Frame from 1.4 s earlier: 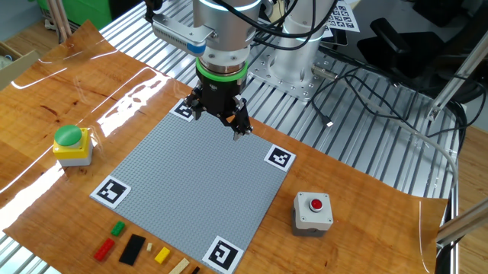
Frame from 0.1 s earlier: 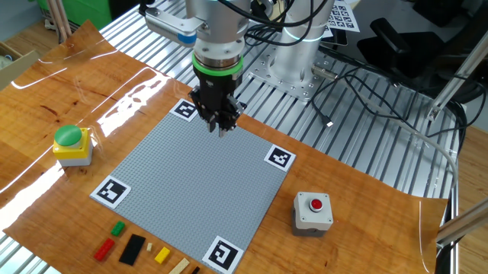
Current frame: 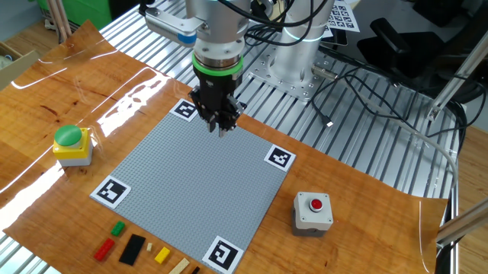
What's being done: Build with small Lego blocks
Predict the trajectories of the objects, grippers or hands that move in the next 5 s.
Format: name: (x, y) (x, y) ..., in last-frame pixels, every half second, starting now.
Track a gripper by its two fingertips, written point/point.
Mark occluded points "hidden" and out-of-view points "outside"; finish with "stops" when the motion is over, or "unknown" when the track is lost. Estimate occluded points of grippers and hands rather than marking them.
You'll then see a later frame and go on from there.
gripper: (221, 133)/(214, 129) (220, 132)/(216, 129) (220, 132)/(215, 130) (220, 132)/(216, 130) (220, 132)/(215, 130) (219, 132)/(214, 130) (182, 156)/(182, 156) (179, 157)/(179, 157) (165, 164)/(165, 164) (150, 172)/(150, 172) (149, 176)/(149, 176)

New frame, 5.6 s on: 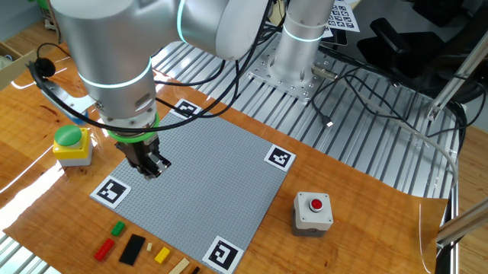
gripper: (150, 176)/(150, 176) (150, 176)/(150, 176) (152, 179)/(146, 175) (155, 183)/(143, 172) (152, 190)/(141, 179) (139, 205)/(127, 195) (132, 218)/(119, 208) (128, 225)/(115, 216) (123, 233)/(109, 224) stops

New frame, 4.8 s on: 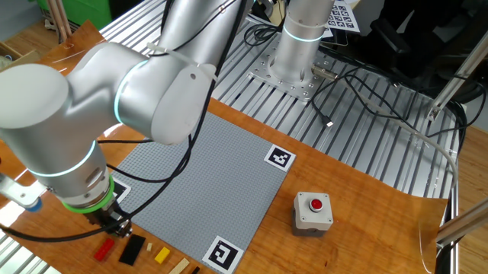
green Lego brick: hidden hidden (118, 229) (120, 225) (134, 212) (151, 198) (158, 193) stops
gripper: (124, 233)/(110, 225) (125, 233)/(111, 225) (122, 229)/(117, 227) (124, 226)/(119, 224) (141, 210)/(136, 207) (158, 194)/(154, 191) (162, 195)/(158, 192) (162, 197)/(158, 194) (161, 198)/(157, 195) (162, 198)/(158, 195) (165, 201)/(155, 193)

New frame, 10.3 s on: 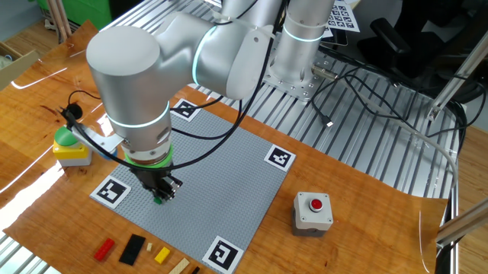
gripper: (164, 198)/(160, 195) (168, 200)/(156, 193) (168, 197)/(155, 189) (167, 195)/(159, 190) (163, 192)/(163, 192) (163, 195)/(163, 195) (164, 194)/(162, 193) (160, 201)/(154, 197) (146, 215)/(139, 210) (128, 233)/(122, 228) (118, 243)/(111, 238)

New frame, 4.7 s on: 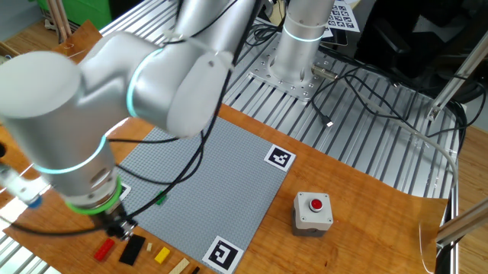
red Lego brick: (104, 249) (104, 249) (104, 249) (104, 249) (109, 246) (113, 243) (129, 231) (154, 211) (164, 203) (167, 201) (168, 201)
gripper: (125, 235)/(118, 230) (117, 243)/(110, 238) (115, 252)/(101, 243) (116, 254)/(103, 245) (113, 253)/(104, 247) (112, 249)/(108, 246) (135, 228)/(130, 225) (159, 212)/(155, 209) (172, 200)/(168, 197) stops

